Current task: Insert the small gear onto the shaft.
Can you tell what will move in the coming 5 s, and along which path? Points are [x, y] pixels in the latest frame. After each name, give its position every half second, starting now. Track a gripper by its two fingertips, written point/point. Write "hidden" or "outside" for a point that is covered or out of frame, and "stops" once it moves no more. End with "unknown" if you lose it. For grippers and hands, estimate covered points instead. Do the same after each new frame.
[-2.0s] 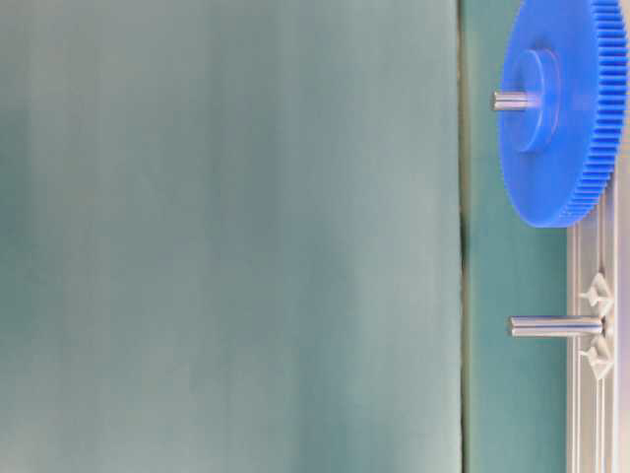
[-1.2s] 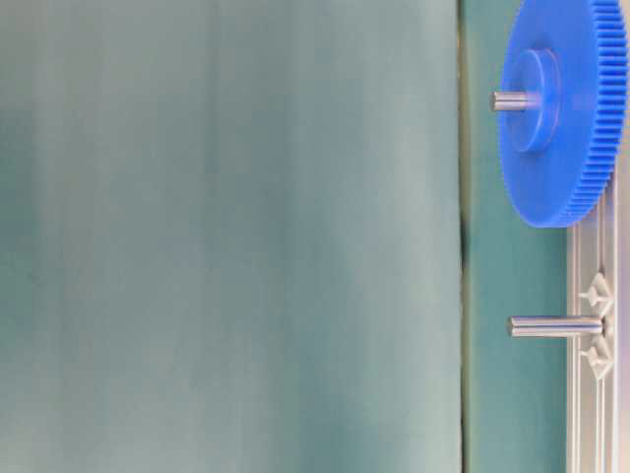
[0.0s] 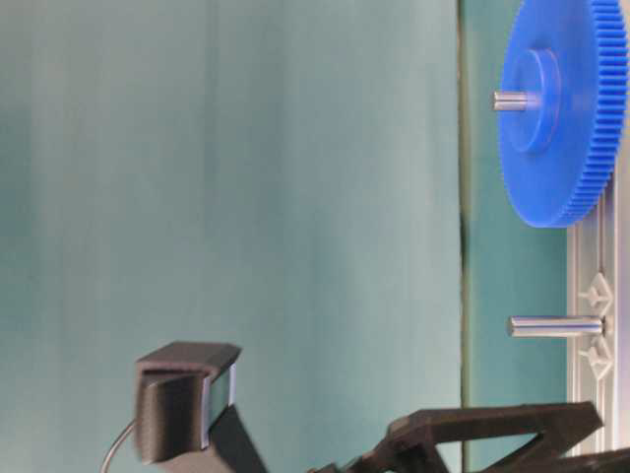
small blue gear: hidden hidden hidden hidden hidden hidden hidden [609, 360] [426, 344] [435, 324] [480, 320]
black robot gripper: [628, 459]/[598, 414] outside outside outside outside outside outside [618, 406]/[577, 357] [417, 354]/[388, 326] [430, 333]/[398, 312] [475, 326]/[440, 310]

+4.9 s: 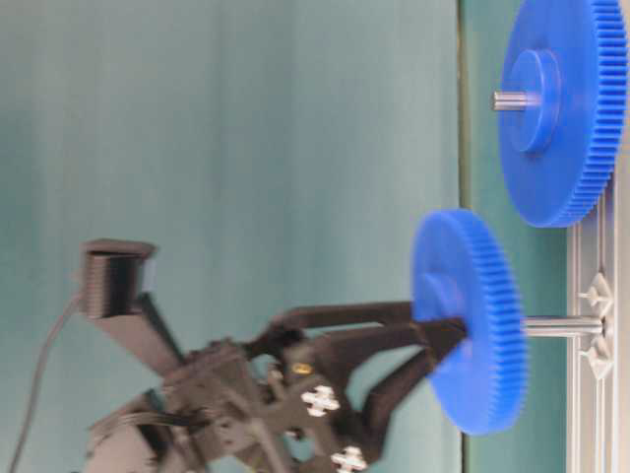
small blue gear: [470, 321] [508, 317] [515, 303] [513, 315] [510, 332] [509, 329] stops
black robot gripper: [464, 328]/[429, 311] [505, 320]/[468, 305] [512, 300]/[474, 286] [511, 318]/[473, 299] [510, 341]/[472, 320] [506, 338]/[470, 319] [504, 334]/[470, 315] [503, 331]/[470, 312] stops

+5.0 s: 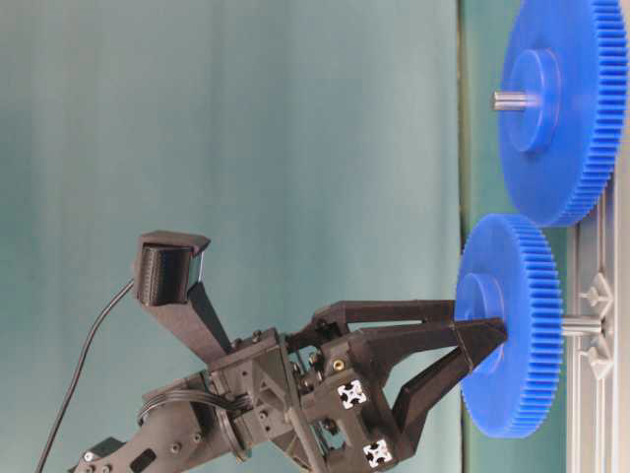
small blue gear: [509, 326] [509, 326] [506, 328] [567, 329] [579, 329] stops
black robot gripper: [505, 329]/[471, 310] [505, 328]/[471, 310] [503, 333]/[470, 314] [498, 352]/[458, 331] [444, 360]/[410, 339] [380, 422]/[355, 397] [352, 455]/[330, 422] [323, 470]/[312, 437] [326, 471]/[315, 457] [329, 471]/[319, 468] outside

